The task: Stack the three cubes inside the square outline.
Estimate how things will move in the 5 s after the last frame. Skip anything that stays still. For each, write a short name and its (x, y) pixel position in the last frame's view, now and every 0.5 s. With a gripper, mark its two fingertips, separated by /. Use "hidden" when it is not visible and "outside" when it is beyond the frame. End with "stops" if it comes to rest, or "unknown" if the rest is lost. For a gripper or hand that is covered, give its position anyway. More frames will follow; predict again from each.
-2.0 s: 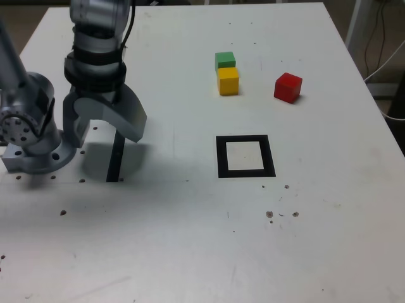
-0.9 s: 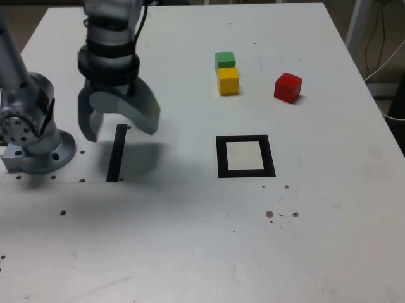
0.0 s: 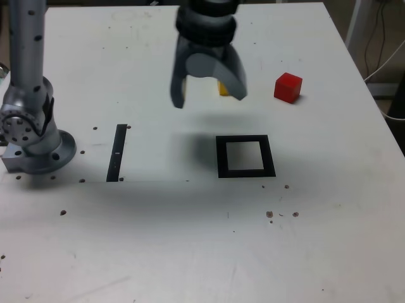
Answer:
red cube: (288, 88) (288, 88) (288, 88) (288, 88) (288, 88) (288, 88) (288, 88) (288, 88) (287, 88) (283, 86) (274, 79)
gripper: (236, 111)/(182, 99) (275, 95)/(224, 85) (302, 89)/(254, 79) (315, 81)/(269, 74) (314, 84)/(268, 73) (314, 93)/(272, 73) (311, 94)/(271, 73) (296, 102)/(272, 88) (295, 102)/(277, 92) (294, 101)/(277, 90) (287, 93)/(268, 84)

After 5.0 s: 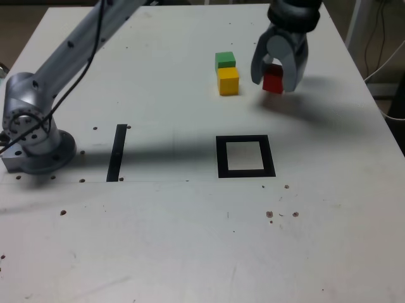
red cube: (274, 79) (263, 91) (253, 103) (244, 124) (242, 136) (240, 144) (241, 148) stops
gripper: (287, 93)/(268, 84) (274, 92)/(251, 85) (265, 115)/(241, 110) (259, 137)/(234, 133) (256, 149)/(231, 145) (255, 156)/(230, 152) (267, 161)/(229, 156) (278, 165)/(225, 157) (270, 141)/(217, 135) (270, 112)/(218, 108) (265, 79)/(218, 76)

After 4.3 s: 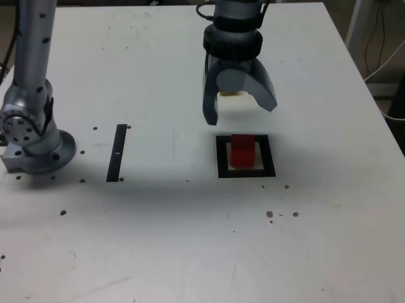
yellow cube: (228, 81) (228, 81) (228, 81) (228, 81) (228, 81) (228, 81) (227, 81) (226, 81) (223, 77) (222, 78) (227, 101)
gripper: (269, 122)/(216, 117) (266, 89)/(217, 86) (265, 72)/(219, 69) (257, 78)/(211, 71) (254, 85)/(209, 76) (252, 97)/(211, 87) (238, 100)/(213, 94) (233, 98)/(214, 94) (235, 97)/(216, 93) (234, 92)/(212, 87) (240, 118)/(216, 113)

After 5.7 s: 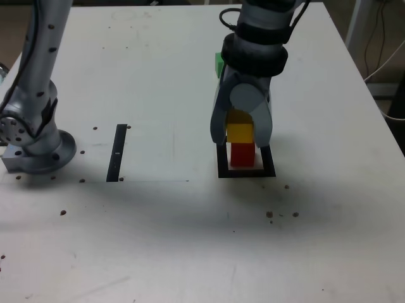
gripper: (253, 146)/(227, 140) (254, 151)/(229, 144) (256, 152)/(230, 146) (280, 159)/(227, 145) (276, 150)/(220, 136) (271, 129)/(213, 116) (255, 103)/(202, 92) (251, 70)/(202, 63) (252, 56)/(206, 48) (250, 54)/(207, 45) (247, 73)/(208, 63)

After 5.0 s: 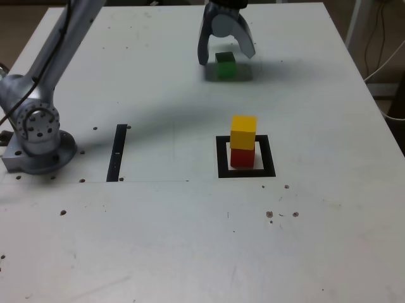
green cube: (225, 65) (225, 65) (222, 65) (221, 64) (221, 55) (224, 61) (230, 76) (238, 85) (240, 98) (242, 109) (242, 113)
gripper: (247, 73)/(208, 63) (229, 77)/(212, 72) (228, 78)/(212, 74) (229, 76)/(212, 72) (232, 66)/(213, 61) (238, 73)/(217, 68) (243, 93)/(221, 87) (250, 104)/(227, 98) (253, 118)/(229, 111) (253, 128)/(229, 120) (280, 138)/(227, 120)

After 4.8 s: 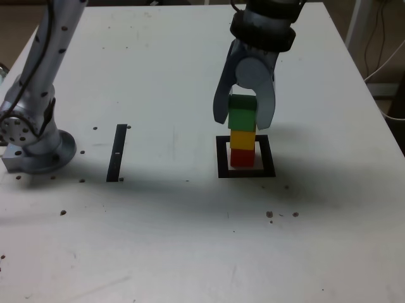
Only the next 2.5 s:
gripper: (269, 135)/(228, 122) (281, 137)/(225, 117) (283, 103)/(222, 89) (255, 95)/(195, 80) (186, 101)/(129, 88) (146, 138)/(91, 124)

